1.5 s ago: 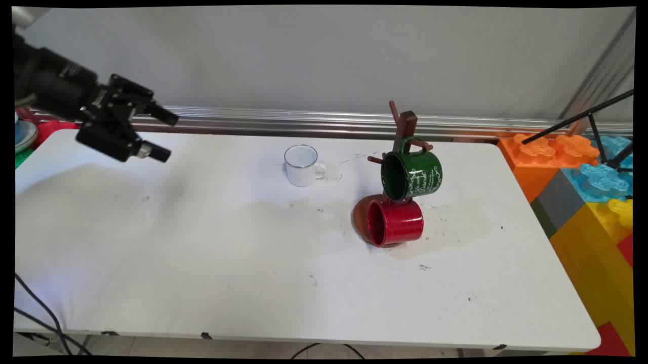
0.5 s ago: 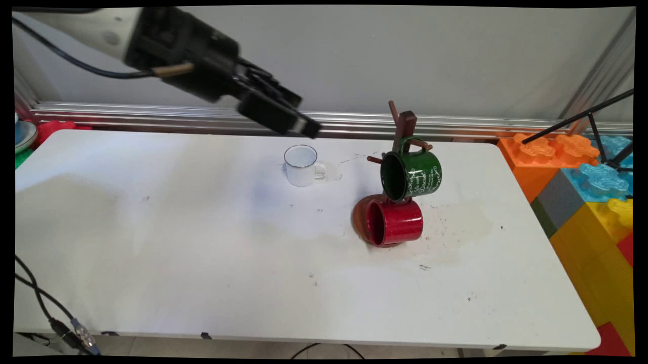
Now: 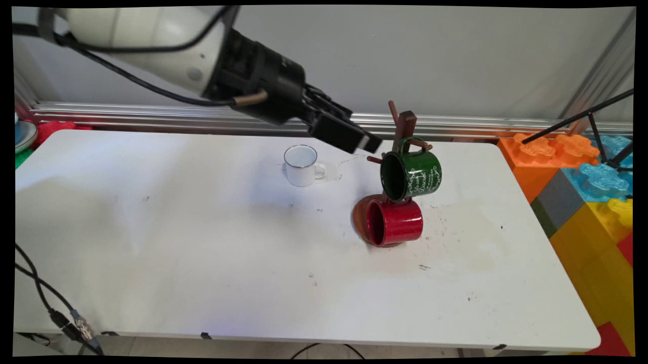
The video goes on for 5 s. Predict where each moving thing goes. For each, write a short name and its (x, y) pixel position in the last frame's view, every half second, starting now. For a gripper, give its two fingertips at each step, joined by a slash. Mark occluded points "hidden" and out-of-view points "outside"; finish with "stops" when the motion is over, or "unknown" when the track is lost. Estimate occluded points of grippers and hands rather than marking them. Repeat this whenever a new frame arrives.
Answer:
green mug: (411, 173) (411, 173) (411, 173) (411, 173) (411, 173) (411, 173) (411, 173) (412, 171) (418, 170) (425, 170) (425, 172)
robot gripper: (379, 146)/(351, 115) (387, 162)/(357, 133) (395, 179)/(362, 152) (400, 188)/(366, 161) (411, 190)/(381, 164) (426, 193)/(396, 167) (431, 191)/(408, 172) (430, 185)/(419, 176) (436, 185)/(425, 176) (442, 187)/(432, 178) (441, 191)/(431, 181)

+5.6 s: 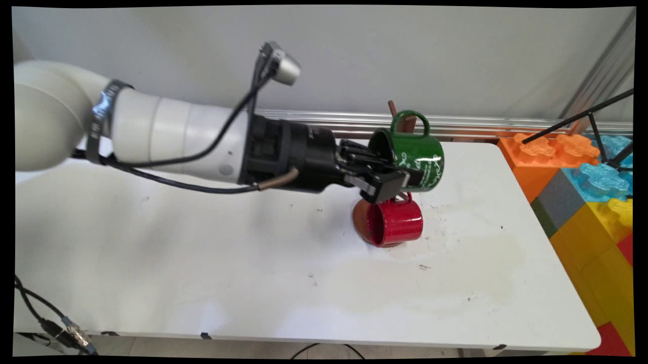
green mug: (407, 158) (371, 152) (336, 146) (297, 147) (267, 158) (255, 168) (262, 174) (270, 182) (278, 188) (286, 194) (290, 198)
robot gripper: (422, 178)/(412, 169) (380, 175)/(372, 165) (339, 171)/(332, 162) (294, 172)/(289, 163) (263, 180)/(260, 173) (252, 188)/(250, 181) (260, 194)/(258, 187) (269, 200)/(267, 193) (277, 205)/(275, 198) (284, 210)/(283, 203) (289, 216)/(288, 205)

